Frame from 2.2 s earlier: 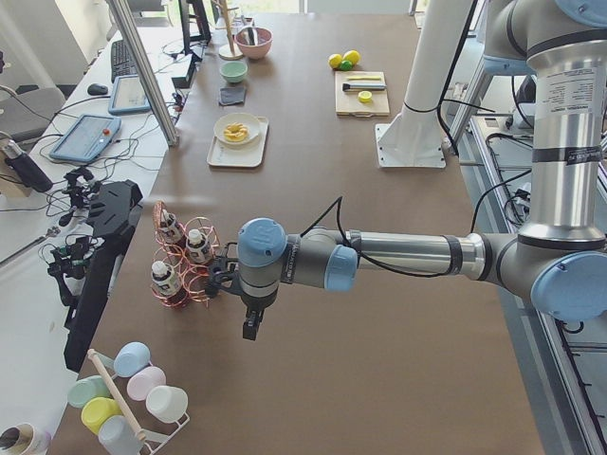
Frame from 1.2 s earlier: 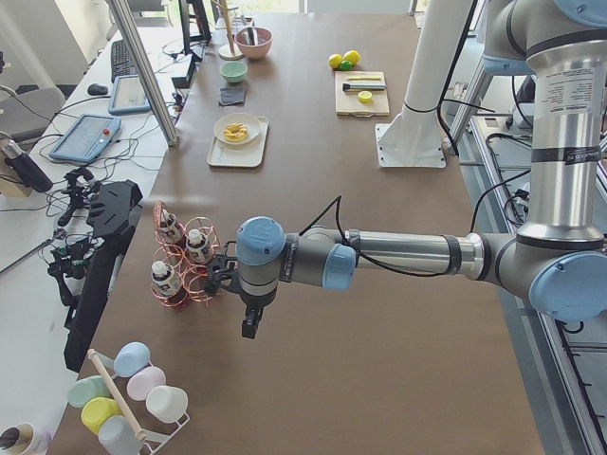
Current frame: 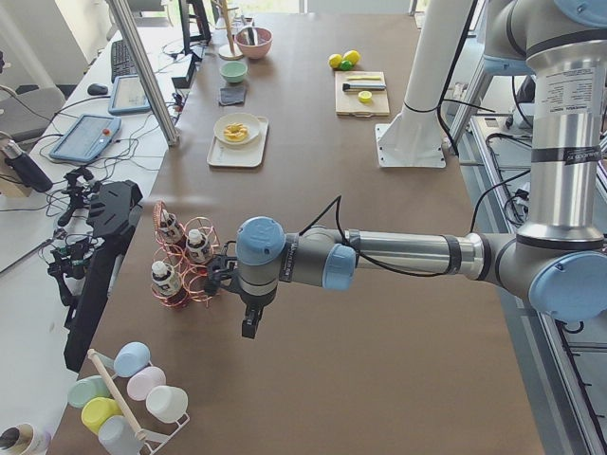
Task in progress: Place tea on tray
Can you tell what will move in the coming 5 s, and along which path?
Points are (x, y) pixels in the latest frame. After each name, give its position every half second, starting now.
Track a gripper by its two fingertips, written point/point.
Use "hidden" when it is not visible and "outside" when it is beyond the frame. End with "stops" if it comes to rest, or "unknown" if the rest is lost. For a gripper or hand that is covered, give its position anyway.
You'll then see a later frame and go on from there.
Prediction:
robot's left gripper: (252, 331)/(262, 297) (253, 332)/(263, 298) (254, 334)/(264, 300) (254, 332)/(264, 298) (240, 291)/(252, 260) (216, 236)/(233, 211) (210, 217)/(224, 194) (200, 234)/(210, 209) (195, 250)/(204, 224) (195, 249)/(203, 225) (194, 244)/(199, 229)

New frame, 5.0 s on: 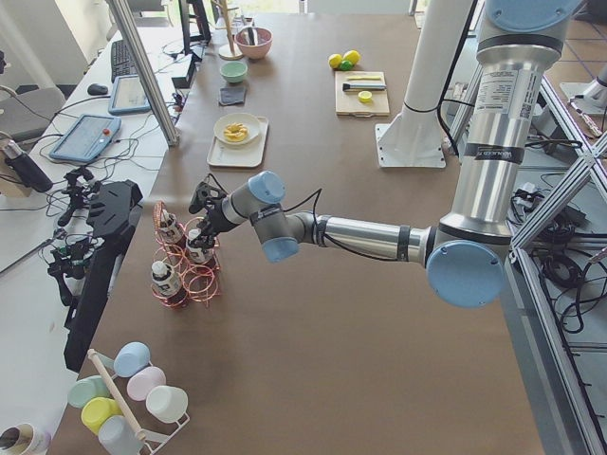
tea bottle with white cap: (200, 250) (199, 249) (198, 245) (200, 222) (201, 199) (215, 172) (245, 137) (267, 118) (281, 113) (289, 113) (293, 117)
robot's left gripper: (194, 244)/(199, 229) (192, 245)/(198, 231) (191, 240)/(194, 231) (185, 226)/(188, 216) (184, 191)/(188, 182) (199, 148)/(201, 140) (243, 113)/(244, 106) (264, 102)/(265, 96) (279, 97)/(280, 91) (286, 100)/(287, 95) (293, 103)/(294, 98)

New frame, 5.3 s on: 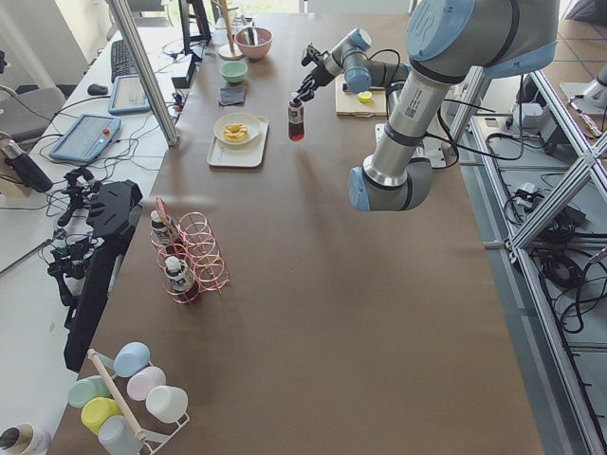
robot's left gripper: (294, 104)/(295, 99) (296, 105)/(297, 100) (297, 107)/(298, 102) (298, 108)/(299, 103) (299, 111)/(300, 106) (299, 113)/(302, 101) (301, 107)/(304, 91) (288, 101)/(293, 84) (257, 111)/(265, 93) (234, 142)/(246, 124) (236, 184)/(246, 161)
robot's right gripper: (305, 6)/outside (305, 6)/outside (304, 6)/outside (304, 5)/outside (303, 5)/outside (303, 5)/outside (302, 5)/outside (301, 4)/outside (298, 2)/outside (292, 4)/outside (290, 6)/outside

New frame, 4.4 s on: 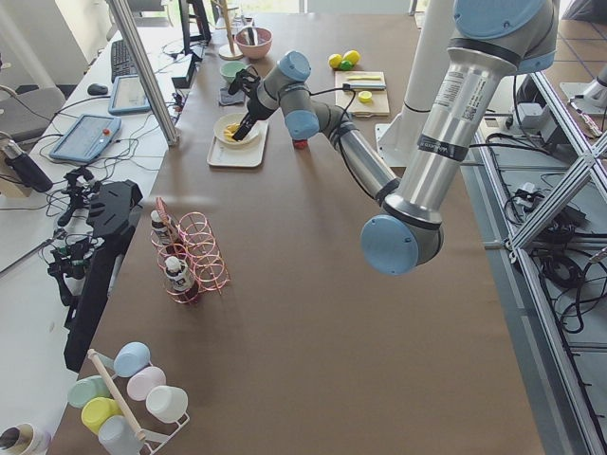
robot's left gripper: (235, 139)/(246, 121) (236, 179)/(246, 156) (238, 229)/(252, 204) (240, 262)/(253, 234) (244, 304)/(255, 273) (245, 317)/(255, 285) (253, 330)/(261, 296) (254, 332)/(261, 298) (253, 335)/(260, 301) stops
robot's right gripper: (293, 3)/outside (290, 6)/outside (285, 10)/(285, 2) (277, 38)/(278, 30) (287, 68)/(285, 60) (293, 78)/(293, 68) (299, 88)/(297, 76) (297, 97)/(296, 84) (298, 107)/(297, 95) (298, 109)/(297, 99) (299, 109)/(298, 103)

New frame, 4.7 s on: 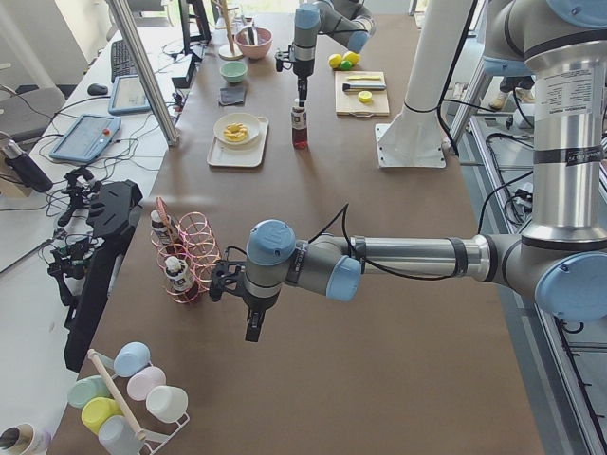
tea bottle with white cap: (300, 126) (297, 123) (293, 120) (284, 118) (259, 118) (241, 121) (232, 128) (229, 134) (231, 138) stops
robot's left gripper: (252, 335)/(258, 301) (249, 336)/(256, 302) (248, 337)/(255, 303) (246, 337)/(254, 303) (248, 339)/(254, 304) (250, 343)/(256, 308) (250, 346)/(256, 311) (249, 348)/(255, 313) stops
robot's right gripper: (298, 110)/(298, 101) (298, 109)/(298, 104) (296, 107)/(296, 102) (286, 99)/(286, 94) (258, 95)/(258, 90) (234, 103)/(235, 99) (224, 112)/(225, 107) (224, 119)/(225, 113) (225, 122)/(226, 117) (225, 124)/(226, 114) (226, 116)/(228, 102)

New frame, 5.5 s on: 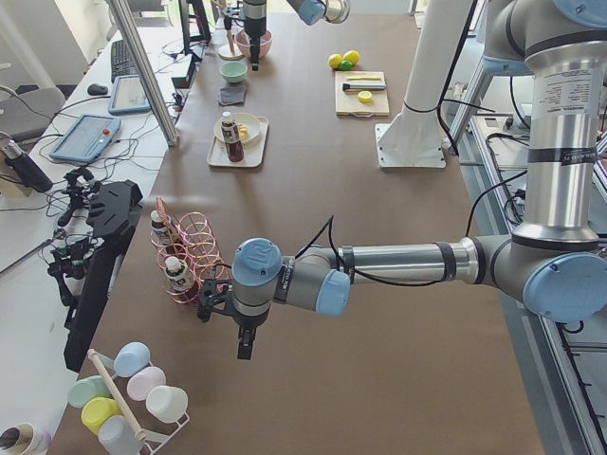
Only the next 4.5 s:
robot's left gripper: (244, 352)/(250, 316) (247, 356)/(252, 320) (250, 358)/(255, 322) (255, 354)/(258, 317) (264, 331)/(266, 294) (271, 327)/(271, 291) (269, 328)/(269, 292) (265, 327)/(266, 292) (259, 326)/(260, 291) (257, 325)/(258, 289)
robot's right gripper: (252, 74)/(253, 59) (265, 44)/(261, 29) (274, 20)/(268, 8) (287, 14)/(282, 5) (294, 11)/(291, 2) stops

